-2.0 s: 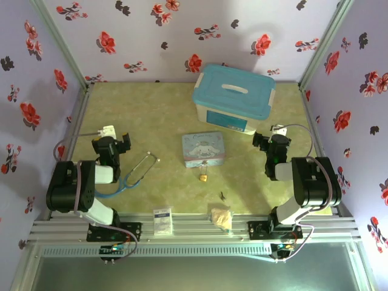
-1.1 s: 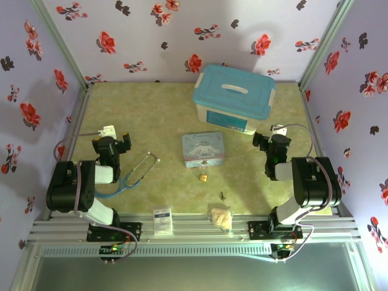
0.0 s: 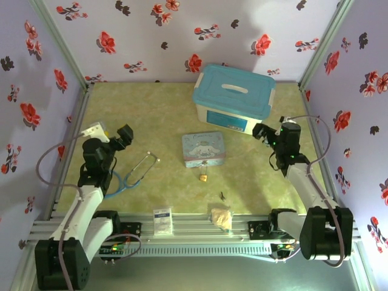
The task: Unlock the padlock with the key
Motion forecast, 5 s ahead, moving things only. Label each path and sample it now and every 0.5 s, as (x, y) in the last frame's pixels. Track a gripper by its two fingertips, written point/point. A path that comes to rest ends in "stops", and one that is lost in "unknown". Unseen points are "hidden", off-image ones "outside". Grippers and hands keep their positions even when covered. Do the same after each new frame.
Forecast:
robot's left gripper: (108, 132)/(127, 125) (159, 156)/(176, 155) (173, 161)/(191, 162) (173, 163)/(191, 164) (173, 164)/(191, 165) (180, 166)/(194, 164) (196, 168)/(203, 164) (200, 166)/(204, 164) (197, 167)/(203, 165) (201, 167)/(204, 165) (203, 166)/(203, 166)
robot's right gripper: (259, 127)/(277, 135) (230, 168)/(245, 170) (223, 195)/(232, 194) (222, 199)/(228, 198) (224, 197)/(224, 197) (221, 190)/(221, 190) (209, 178)/(209, 178) (203, 175)/(203, 175) stops

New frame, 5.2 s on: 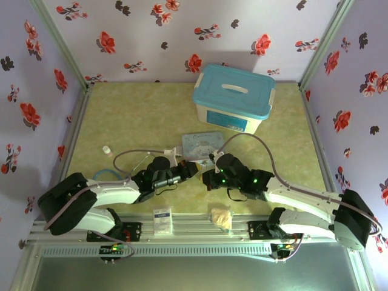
small metal key: hidden hidden hidden hidden hidden hidden (186, 165) (185, 163) (185, 160) (180, 157) (181, 155)
robot's left gripper: (200, 166)/(200, 166) (200, 166)/(202, 165) (195, 167)/(196, 155) (194, 167)/(191, 153) (188, 165)/(186, 155) (184, 162)/(183, 157) (184, 160)/(184, 160) (182, 157)/(182, 157) (182, 149)/(182, 149) (177, 147)/(177, 147) (177, 146)/(177, 146)
robot's right gripper: (203, 176)/(204, 176) (207, 175)/(207, 175) (199, 166)/(200, 166) (190, 165)/(190, 165) (186, 169)/(186, 169) (187, 168)/(187, 168) (187, 168)/(187, 168) (184, 172)/(199, 167) (191, 160)/(198, 156) (182, 161)/(185, 157) (180, 158)/(181, 158)

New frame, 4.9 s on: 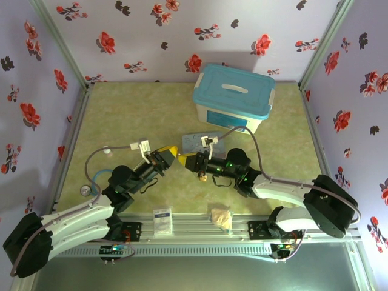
small metal key: (179, 156) (189, 153) hidden hidden hidden hidden hidden (179, 161) (179, 153) stops
robot's left gripper: (177, 147)/(177, 147) (172, 147)/(177, 145) (178, 155)/(182, 148) (180, 156)/(182, 151) (178, 161)/(180, 154) (179, 159)/(180, 155) (179, 158)/(179, 157) (176, 155)/(176, 155) (180, 146)/(180, 146) stops
robot's right gripper: (180, 158)/(180, 158) (189, 154)/(189, 154) (196, 160)/(196, 160) (188, 162)/(188, 162) (186, 161)/(186, 161) (183, 164)/(183, 164) (182, 163)/(183, 163) (184, 158)/(198, 147) (181, 155)/(189, 150) (180, 153)/(182, 152) (181, 153)/(182, 152)

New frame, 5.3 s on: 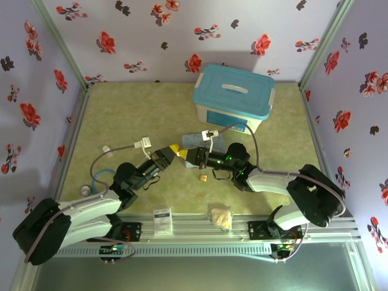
small metal key: (178, 153) (178, 153) (178, 153) (178, 153) (178, 153) (178, 153) (179, 152) (192, 159) (218, 167) (221, 167) (224, 168)
robot's left gripper: (178, 145)/(178, 145) (179, 145)/(179, 145) (179, 145)/(179, 145) (179, 145)/(179, 145) (179, 145)/(179, 145) (179, 145)/(179, 145) (175, 145)/(178, 142) (173, 148)/(180, 143) (192, 161)/(201, 159) (197, 168)/(207, 167) (202, 172)/(210, 172)
robot's right gripper: (181, 152)/(181, 152) (182, 153)/(183, 152) (182, 153)/(183, 152) (181, 154)/(182, 153) (181, 154)/(182, 154) (181, 154)/(181, 153) (183, 153)/(183, 153) (195, 160)/(195, 160) (220, 168)/(220, 168) (225, 168)/(225, 168) (227, 170)/(228, 170)

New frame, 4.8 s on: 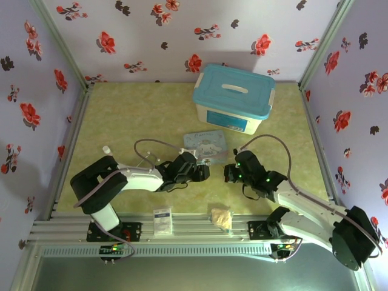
small metal key: (224, 167) (225, 169) (220, 175) (216, 181) (214, 177) (212, 174) (212, 173) (212, 173) (212, 172) stops
robot's left gripper: (200, 171)/(209, 171) (206, 172)/(211, 172) (210, 173)/(212, 173) (210, 168)/(212, 168) (207, 165)/(208, 164) (206, 165)/(206, 164) stops
robot's right gripper: (226, 169)/(227, 169) (228, 171)/(228, 171) (225, 180)/(225, 180) (219, 183)/(219, 183) (217, 180)/(217, 180) (216, 175)/(216, 176) (214, 174)/(214, 174) (214, 174)/(214, 174) (214, 173)/(214, 173) (214, 171)/(214, 172) (213, 169)/(213, 169)

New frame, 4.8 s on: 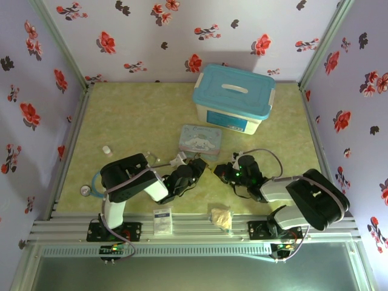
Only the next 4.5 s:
small metal key: (211, 170) (212, 169) (210, 168) (211, 170) (212, 171) (217, 169) (222, 172) (220, 174) hidden hidden
brass padlock: (205, 163) (205, 162) (204, 162) (205, 162) (207, 164) (208, 166) (206, 169) (206, 171) stops
robot's left gripper: (205, 163)/(206, 161) (206, 162)/(207, 161) (205, 161)/(205, 160) (205, 161)/(206, 160) (210, 162)/(210, 161) (211, 167)/(212, 165) (208, 168)/(209, 167) (197, 173)/(202, 169) (205, 162)/(209, 162) (209, 163)/(209, 163)
robot's right gripper: (213, 170)/(213, 170) (214, 168)/(214, 168) (211, 169)/(212, 169) (211, 170)/(211, 170) (212, 173)/(212, 173) (218, 172)/(219, 172) (223, 176)/(223, 176) (221, 176)/(221, 176) (210, 171)/(210, 171) (209, 170)/(209, 170)

